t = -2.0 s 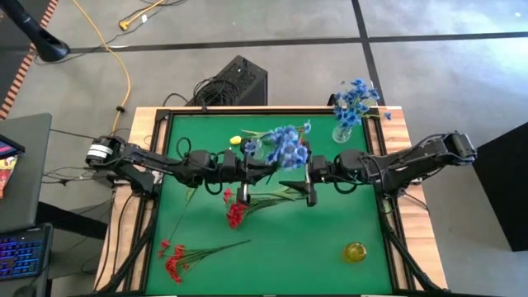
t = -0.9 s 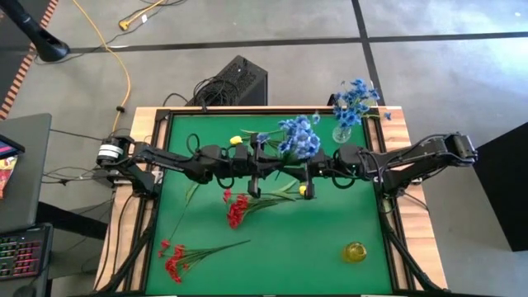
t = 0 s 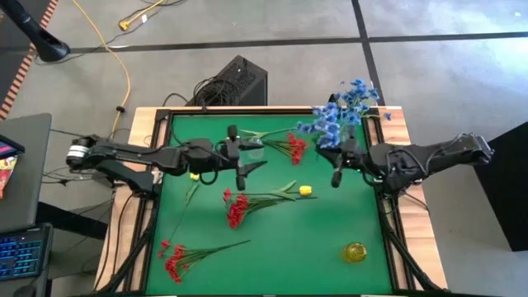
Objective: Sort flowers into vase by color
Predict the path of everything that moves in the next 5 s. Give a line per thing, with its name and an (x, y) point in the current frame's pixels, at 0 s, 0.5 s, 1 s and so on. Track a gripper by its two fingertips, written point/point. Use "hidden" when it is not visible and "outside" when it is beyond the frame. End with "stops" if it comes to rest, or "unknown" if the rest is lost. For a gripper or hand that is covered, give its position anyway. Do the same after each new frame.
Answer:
blue flower bunch: (327, 130) (351, 122) (367, 112) (375, 103) (373, 90) (365, 84) (357, 86) (350, 89) (352, 91) (360, 98) (365, 104)
robot's left gripper: (264, 147)/(267, 161) (243, 140)/(247, 152) (244, 141)/(247, 153) stops
robot's right gripper: (316, 150)/(316, 149) (337, 147)/(337, 146) (352, 130)/(353, 129) (362, 121)/(363, 121) (356, 108)/(357, 108) (352, 103)/(353, 103) (344, 107)/(346, 107) (346, 113)/(347, 112) (345, 114)/(347, 113) (346, 114)/(352, 111) (349, 121)/(359, 115)

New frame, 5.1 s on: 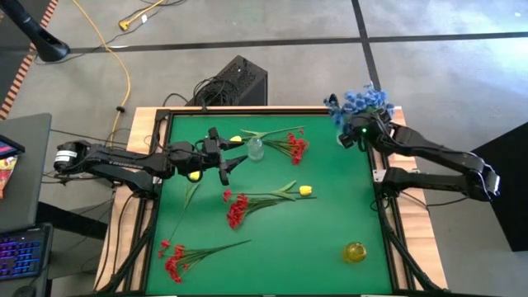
robot's right gripper: (349, 122)/(359, 116) (356, 125)/(366, 118) (359, 123)/(368, 115) (373, 134)/(378, 124) (378, 134)/(383, 123) (376, 128)/(384, 118) (369, 139)/(375, 130) (357, 111)/(359, 108) (352, 103)/(352, 103) (356, 96)/(356, 96) (346, 113)/(346, 113)

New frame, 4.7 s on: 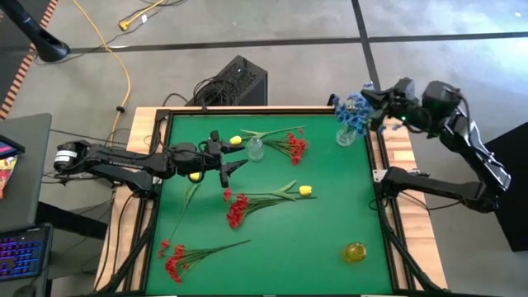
yellow tulip: (189, 196) (189, 196) (189, 196) (189, 196) (189, 196) (189, 196) (189, 196) (203, 185) (228, 149) (248, 109) (253, 95)
robot's left gripper: (245, 149)/(248, 160) (248, 162)/(249, 174) (226, 167)/(232, 174) (196, 193)/(203, 199) (181, 206)/(191, 212) (180, 211)/(189, 216) (183, 212)/(186, 214) (192, 207)/(192, 207) (230, 167)/(230, 167) (251, 123)/(251, 123) (258, 113)/(258, 113)
robot's right gripper: (358, 94)/(358, 94) (334, 136)/(334, 136) (325, 190)/(325, 190) (318, 209)/(318, 208) (314, 216)/(314, 215) (313, 215)/(313, 215) (313, 216)/(313, 215) (313, 216)/(313, 215) (312, 214)/(312, 213) (311, 206)/(311, 205) (311, 206)/(311, 205)

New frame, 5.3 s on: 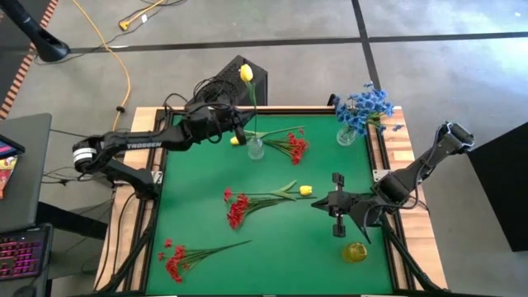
yellow tulip: (251, 93) (253, 98) (259, 106) (259, 119) (260, 131) (263, 138) stops
yellow tulip: (257, 135) (257, 135) (257, 135) (257, 135) (257, 135) (257, 135) (257, 135) (257, 135) (257, 135) (256, 134) (249, 125)
robot's left gripper: (257, 112)/(257, 112) (259, 115)/(259, 115) (260, 122)/(260, 122) (260, 132)/(260, 132) (252, 138)/(254, 145) (235, 136)/(238, 143) (235, 126)/(238, 132) (244, 130)/(246, 136) (241, 136)/(243, 143) (240, 138)/(241, 141) (234, 129)/(235, 130)

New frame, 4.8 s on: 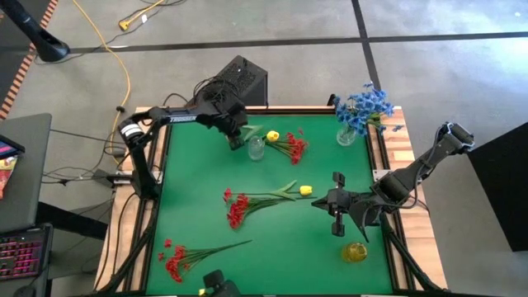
yellow tulip: (253, 130) (243, 116) (252, 106) (259, 123) (262, 126) (262, 126) (261, 125) (261, 125) (260, 129) (257, 134) (263, 111)
robot's left gripper: (238, 135)/(239, 135) (228, 122)/(228, 122) (235, 118)/(235, 119) (245, 136)/(245, 137) (246, 141)/(246, 142) (245, 143)/(246, 143) (245, 142)/(245, 143) (245, 142)/(245, 142) (246, 139)/(248, 142) (238, 97)/(242, 110) (216, 87)/(222, 99)
robot's right gripper: (312, 205)/(312, 204) (312, 205)/(312, 204) (305, 206)/(305, 205) (301, 184)/(301, 182) (284, 147)/(283, 144) (283, 121)/(281, 117) (283, 109)/(281, 105) (282, 104)/(282, 102) (280, 109)/(280, 108) (277, 112)/(277, 112) (274, 112)/(274, 112)

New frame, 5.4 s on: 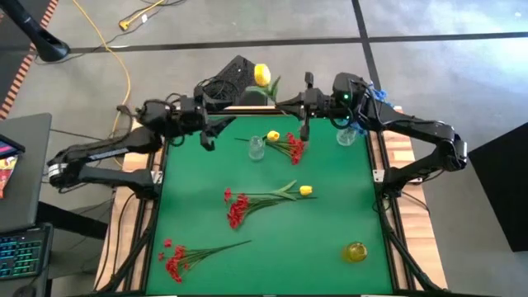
yellow tulip: (267, 92) (265, 96) (265, 97) (265, 95) (266, 94) (267, 92) (267, 92) (266, 92) (265, 90) (259, 82) (239, 83)
robot's left gripper: (234, 103)/(236, 115) (265, 97)/(267, 111) (272, 97)/(274, 111) (273, 98)/(275, 112) (273, 98)/(275, 112) (272, 95)/(274, 109) (285, 98)/(287, 112) (281, 96)/(284, 109) (282, 100)/(282, 101) (280, 96)/(280, 96) (249, 84)/(249, 84)
robot's right gripper: (275, 108)/(275, 108) (274, 111)/(274, 111) (274, 111)/(274, 111) (274, 111)/(274, 110) (274, 108)/(274, 107) (274, 106)/(274, 105) (274, 106)/(274, 105) (274, 106)/(274, 106) (274, 107)/(274, 105) (275, 110)/(277, 98) (287, 122)/(290, 104)

